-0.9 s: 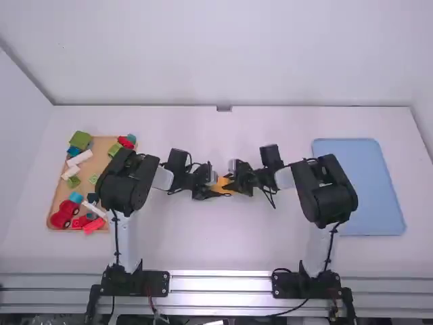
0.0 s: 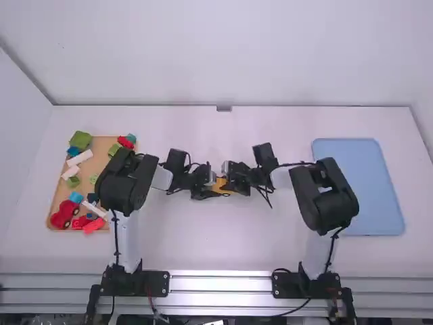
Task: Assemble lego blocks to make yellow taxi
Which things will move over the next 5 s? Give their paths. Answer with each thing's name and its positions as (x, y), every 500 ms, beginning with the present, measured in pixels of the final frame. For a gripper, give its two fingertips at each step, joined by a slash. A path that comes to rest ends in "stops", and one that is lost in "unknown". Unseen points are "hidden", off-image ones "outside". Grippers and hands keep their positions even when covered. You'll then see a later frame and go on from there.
yellow lego taxi: (223, 186) (223, 186) (223, 186) (220, 187) (226, 186) (268, 180) (310, 175) (344, 171) hidden hidden hidden
robot's left gripper: (221, 181)/(221, 194) (221, 181)/(222, 194) (220, 177)/(221, 201) (197, 161)/(204, 187) (170, 152)/(191, 169) (153, 152)/(180, 160) (152, 151)/(179, 158) (152, 145)/(179, 151) (140, 144)/(170, 150) (127, 139)/(157, 143) (118, 147)/(139, 149)
robot's right gripper: (221, 187)/(221, 181) (228, 180)/(229, 154) (240, 200)/(249, 180) (220, 195)/(226, 173) (215, 191)/(214, 178) (239, 186)/(241, 174) (319, 147)/(333, 141) (330, 173)/(353, 179) (329, 156)/(362, 157) (300, 151)/(331, 147) (308, 152)/(329, 152)

